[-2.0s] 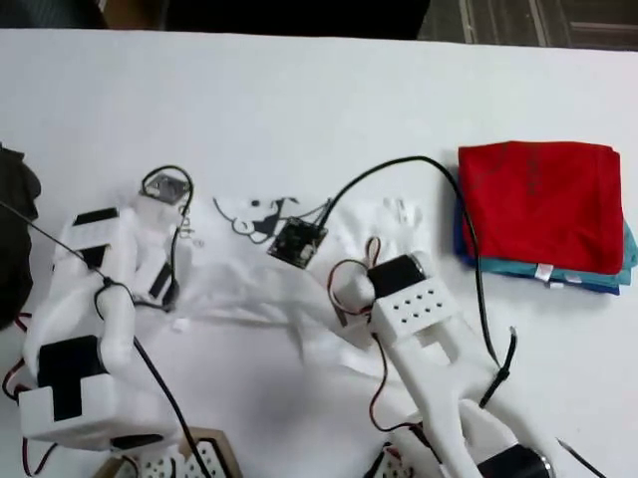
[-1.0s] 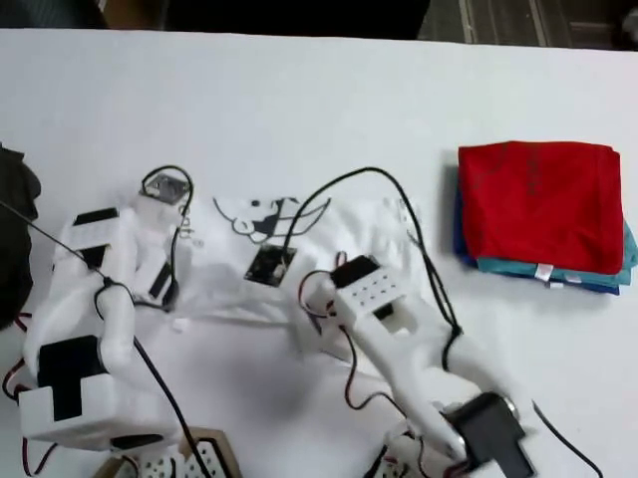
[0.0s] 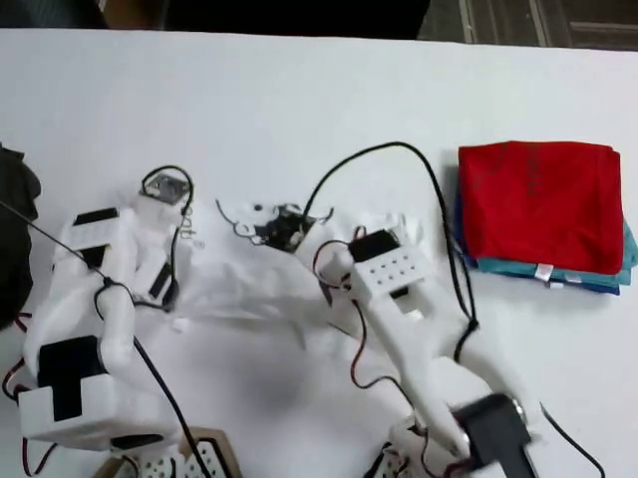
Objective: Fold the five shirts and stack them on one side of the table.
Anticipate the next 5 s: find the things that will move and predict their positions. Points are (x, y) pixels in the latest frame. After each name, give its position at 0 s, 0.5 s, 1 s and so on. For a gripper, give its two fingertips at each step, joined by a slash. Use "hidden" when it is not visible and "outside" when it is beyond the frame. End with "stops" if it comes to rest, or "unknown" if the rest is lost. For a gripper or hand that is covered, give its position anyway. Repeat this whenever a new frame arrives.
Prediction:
white printed shirt: (280, 268) (282, 271) (282, 273) (282, 273) (282, 272) (281, 266) (279, 257) stops
right gripper: (332, 313)/(342, 308) (331, 327)/(343, 321) (319, 361)/(339, 346) (310, 354)/(334, 336) (315, 340)/(330, 330) (322, 294)/(332, 289) (332, 239)/(342, 235) (343, 210)/(353, 207) (338, 268)/(349, 264) (328, 284)/(348, 274) (315, 251)/(338, 237)

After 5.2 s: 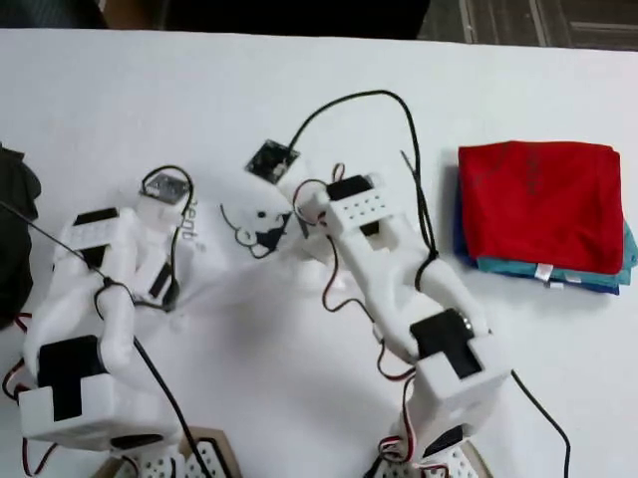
left gripper: (157, 297)/(167, 301) (157, 297)/(167, 301) (157, 297)/(167, 301) (164, 276)/(176, 280) (176, 246)/(188, 250) (220, 297)/(231, 303) (221, 295)/(232, 300) (229, 264)/(240, 269) (235, 281)/(246, 286) (215, 280)/(227, 284) (166, 262)/(182, 265)
right gripper: (308, 242)/(330, 228) (302, 221)/(320, 210) (342, 237)/(357, 230) (364, 240)/(378, 234) (378, 238)/(392, 231) (383, 245)/(397, 240) (398, 247)/(412, 242) (396, 245)/(410, 239) (365, 248)/(379, 241) (322, 250)/(335, 241) (304, 251)/(317, 242)

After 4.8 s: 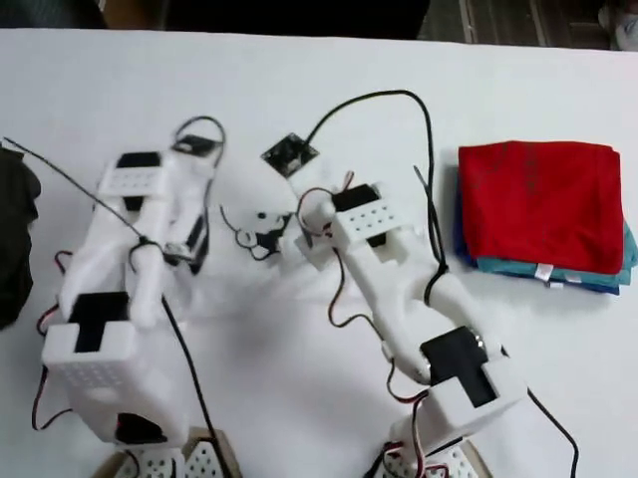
white printed shirt: (277, 254) (277, 254) (277, 254) (277, 254) (275, 254) (267, 255) (274, 253) (280, 252) (285, 251) (289, 250) (291, 250)
left gripper: (182, 269)/(195, 272) (151, 256)/(169, 258) (145, 255)/(166, 257) (123, 253)/(152, 252) (130, 261)/(153, 257) (139, 253)/(148, 253) (204, 249)/(212, 251) (268, 245)/(277, 248) (312, 238)/(324, 244) (325, 228)/(345, 238) (308, 222)/(334, 234)
right gripper: (311, 251)/(324, 242) (300, 251)/(313, 241) (320, 246)/(334, 236) (364, 249)/(380, 239) (394, 254)/(411, 246) (399, 265)/(416, 257) (408, 303)/(425, 296) (417, 341)/(433, 335) (422, 364)/(438, 359) (422, 365)/(438, 360) (418, 360)/(434, 354)

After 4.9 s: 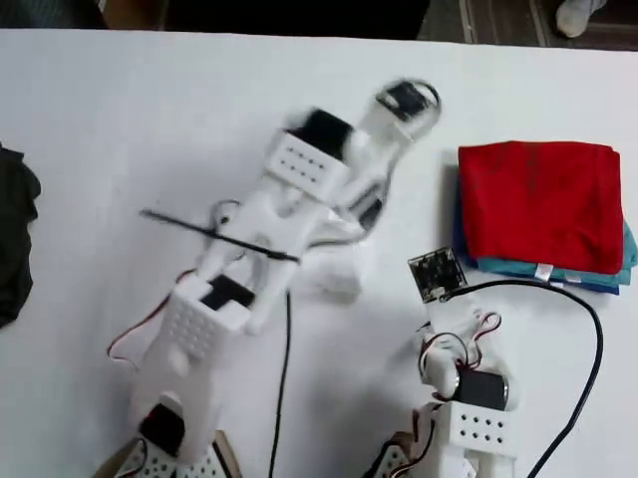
left gripper: (336, 220)/(363, 233) (197, 232)/(217, 238) (58, 244)/(72, 243) (36, 316)/(50, 314) (35, 334)/(49, 332) (34, 333)/(47, 331) (33, 331)/(46, 329) (33, 331)/(46, 329) (33, 331)/(46, 329) (33, 331)/(46, 329) (42, 320)/(55, 318)
right gripper: (422, 366)/(438, 361) (402, 333)/(418, 327) (382, 300)/(398, 292) (257, 232)/(274, 222) (251, 228)/(275, 216) (266, 226)/(280, 219) (283, 244)/(294, 238) (301, 268)/(312, 262) (300, 236)/(321, 223) (257, 229)/(279, 216) (249, 207)/(263, 199)

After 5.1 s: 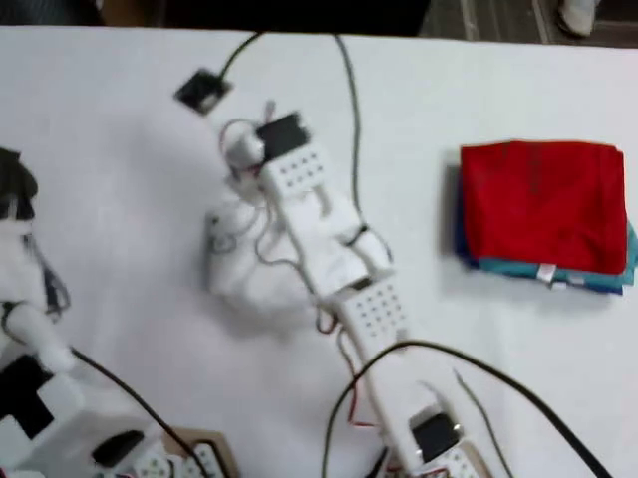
left gripper: (44, 317)/(58, 315) (118, 229)/(135, 231) (184, 218)/(205, 222) (210, 222)/(234, 227) (215, 223)/(235, 228) (211, 222)/(223, 225) (207, 211)/(220, 214) (201, 198)/(222, 202) (198, 227)/(217, 232) (208, 280)/(221, 284) (230, 286)/(242, 291)
right gripper: (247, 201)/(259, 194) (318, 208)/(331, 203) (338, 265)/(357, 256) (341, 288)/(365, 277) (340, 296)/(363, 285) (344, 295)/(360, 286) (354, 294)/(369, 286) (343, 282)/(366, 270) (345, 214)/(368, 204) (332, 220)/(351, 212) (331, 224)/(346, 217)

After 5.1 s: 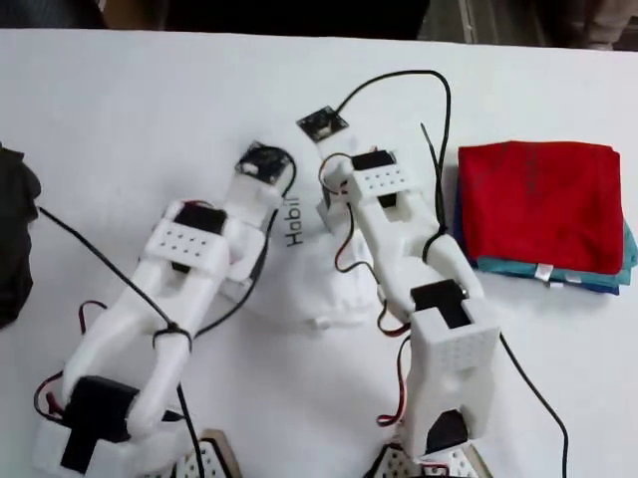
white printed shirt: (291, 259) (291, 260) (291, 261) (291, 261) (291, 261) (291, 261) (294, 259) (313, 248) (360, 212) (433, 188) (498, 179)
left gripper: (233, 287)/(245, 292) (226, 303)/(238, 308) (197, 284)/(210, 288) (156, 247)/(170, 249) (121, 247)/(137, 247) (111, 250)/(127, 250) (110, 248)/(126, 248) (110, 245)/(126, 245) stops
right gripper: (331, 224)/(346, 217) (333, 222)/(348, 215) (333, 220)/(349, 213) (330, 218)/(349, 211) (301, 240)/(331, 230) (295, 245)/(322, 236) (300, 241)/(315, 235) (323, 218)/(334, 215) (364, 181)/(375, 177) (436, 162)/(446, 160) (508, 158)/(519, 158)

